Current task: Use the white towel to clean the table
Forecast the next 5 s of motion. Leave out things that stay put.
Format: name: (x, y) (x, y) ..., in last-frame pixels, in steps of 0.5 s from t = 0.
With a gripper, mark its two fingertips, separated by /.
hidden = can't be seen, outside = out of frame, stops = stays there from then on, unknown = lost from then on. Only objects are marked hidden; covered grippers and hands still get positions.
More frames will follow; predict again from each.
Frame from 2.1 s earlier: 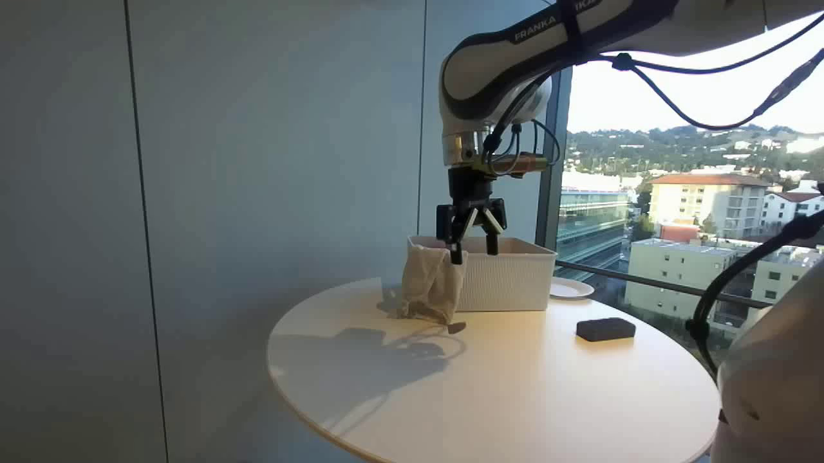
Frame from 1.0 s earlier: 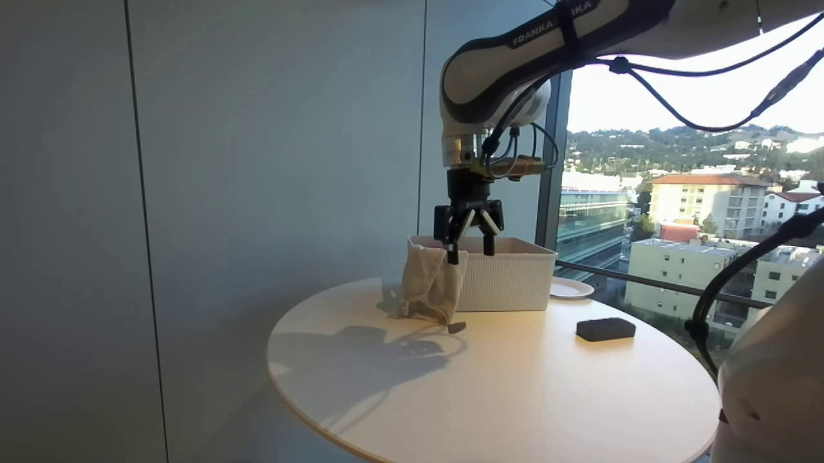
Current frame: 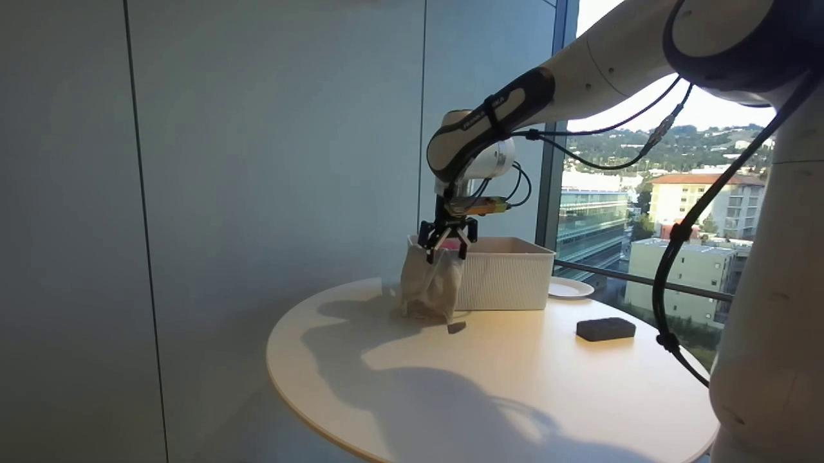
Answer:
white towel: (430, 282) (425, 282) (421, 280) (425, 276) (434, 223) (446, 243) (457, 274) (469, 304) (468, 313) stops
gripper: (461, 257)/(431, 262) (455, 269)/(434, 272) (446, 270)/(443, 270) (441, 255)/(439, 255) (446, 182)/(445, 182) (472, 144)/(470, 144) (483, 184)/(481, 184) (474, 253)/(472, 253) (473, 239)/(461, 240) (475, 240)/(460, 241) (477, 296)/(451, 302)

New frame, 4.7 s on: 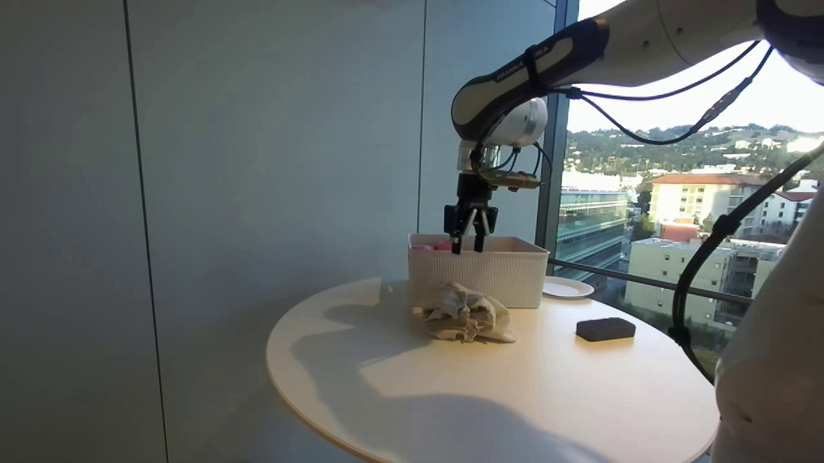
gripper: (478, 252)/(458, 254) (478, 321)/(452, 329) (468, 334)/(456, 338) (460, 337)/(457, 339) (478, 332)/(474, 333) (471, 334)/(468, 335) (462, 337)/(459, 339) (465, 336)/(461, 337) (475, 333)/(471, 333) (465, 337)/(462, 339) (459, 343)/(457, 345)

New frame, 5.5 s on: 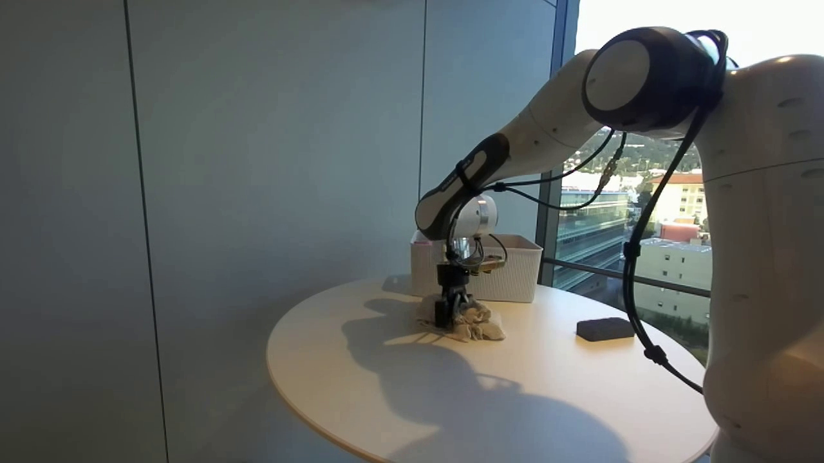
white towel: (462, 319) (477, 314) (443, 323) (435, 326) (433, 328) (432, 327) (432, 290) (438, 241) (455, 202) (460, 217) (455, 250)
gripper: (459, 337)/(457, 338) (471, 327)/(468, 328) (437, 343)/(435, 344) (433, 347)/(428, 354) (433, 339)/(426, 349) (433, 340)/(429, 345) (425, 304)/(422, 307) (434, 242)/(430, 244) (454, 197)/(449, 199) (470, 217)/(464, 219) (468, 220)/(452, 224)

